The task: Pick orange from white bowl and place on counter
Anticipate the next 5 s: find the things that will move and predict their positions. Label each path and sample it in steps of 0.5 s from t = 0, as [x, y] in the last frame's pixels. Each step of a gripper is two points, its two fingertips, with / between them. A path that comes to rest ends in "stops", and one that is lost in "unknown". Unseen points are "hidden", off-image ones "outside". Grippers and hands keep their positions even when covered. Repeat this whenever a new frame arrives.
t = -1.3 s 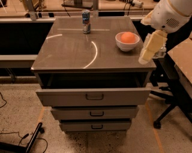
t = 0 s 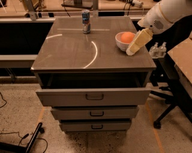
robot gripper: [129, 53]/[132, 45] [127, 48]/[131, 40] [125, 42]/[128, 35] [123, 37]/[126, 32] [121, 37]/[125, 32] [122, 40]/[126, 34] [123, 41]/[127, 35] [124, 42]/[127, 36] [123, 42]/[127, 36] stops

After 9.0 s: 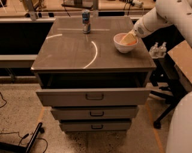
orange: [129, 41] [129, 41] [130, 41] [130, 35] [123, 29] [111, 24] [99, 26] [93, 31] [95, 36] [95, 38] [95, 39]
robot gripper: [122, 43]/[127, 37] [122, 43]/[127, 38] [122, 43]/[127, 38] [122, 37]/[127, 32] [115, 31]/[120, 26] [105, 27]/[109, 22] [94, 29]/[97, 23] [89, 34]/[91, 28] [92, 41]/[92, 32] [96, 45]/[94, 34] [100, 40]/[99, 31]

